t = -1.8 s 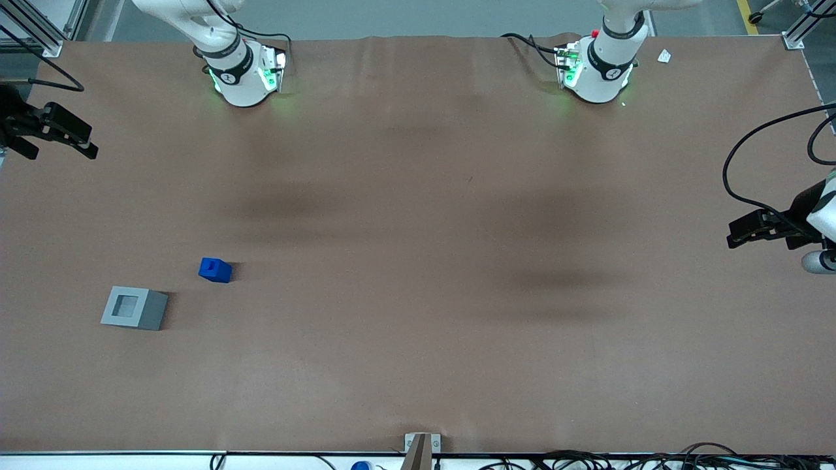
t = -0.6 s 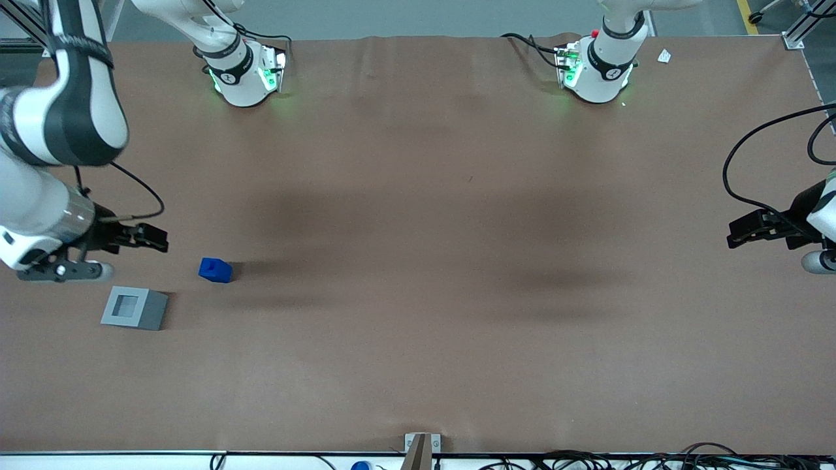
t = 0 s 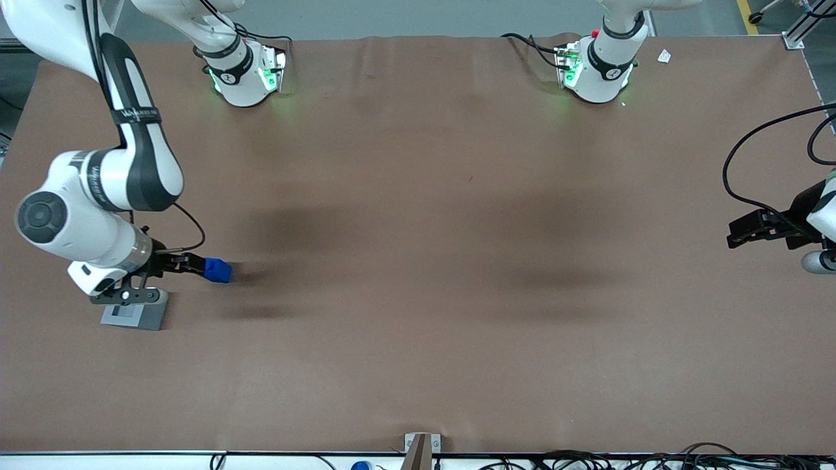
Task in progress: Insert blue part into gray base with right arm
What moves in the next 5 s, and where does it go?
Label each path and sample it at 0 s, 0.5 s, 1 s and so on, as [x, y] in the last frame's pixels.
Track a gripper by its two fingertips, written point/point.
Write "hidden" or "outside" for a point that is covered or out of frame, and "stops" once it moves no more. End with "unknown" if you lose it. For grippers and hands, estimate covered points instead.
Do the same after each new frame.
blue block part: [216, 270] [216, 270] [216, 271] [216, 271] [216, 272] [213, 273] [166, 284] [129, 287] [108, 292] [104, 300] [111, 303]
gripper: [165, 273]/[203, 271] [185, 271]/[217, 270] [191, 269]/[220, 268] [194, 269]/[222, 268] [202, 268]/[223, 268] [201, 270]/[219, 270] [153, 279]/[174, 281] [116, 285]/[138, 287] [92, 289]/[114, 291] [91, 296]/[112, 298] [96, 299]/[117, 301]

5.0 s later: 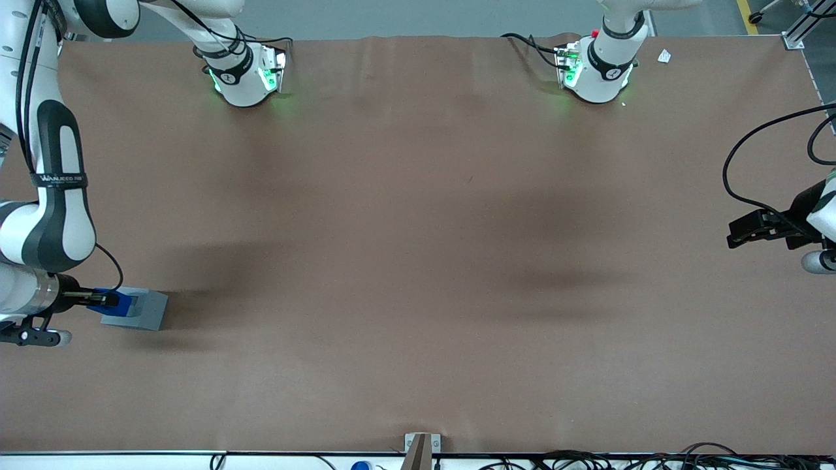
gripper: [96, 299]/[117, 301] [98, 300]/[119, 302] [100, 299]/[120, 302] [104, 300]/[124, 302] [105, 300]/[125, 302] [105, 299]/[124, 301] [108, 299]/[128, 300] [101, 298]/[137, 300] [84, 291]/[125, 292] [55, 240]/[104, 237] [45, 168]/[100, 160]

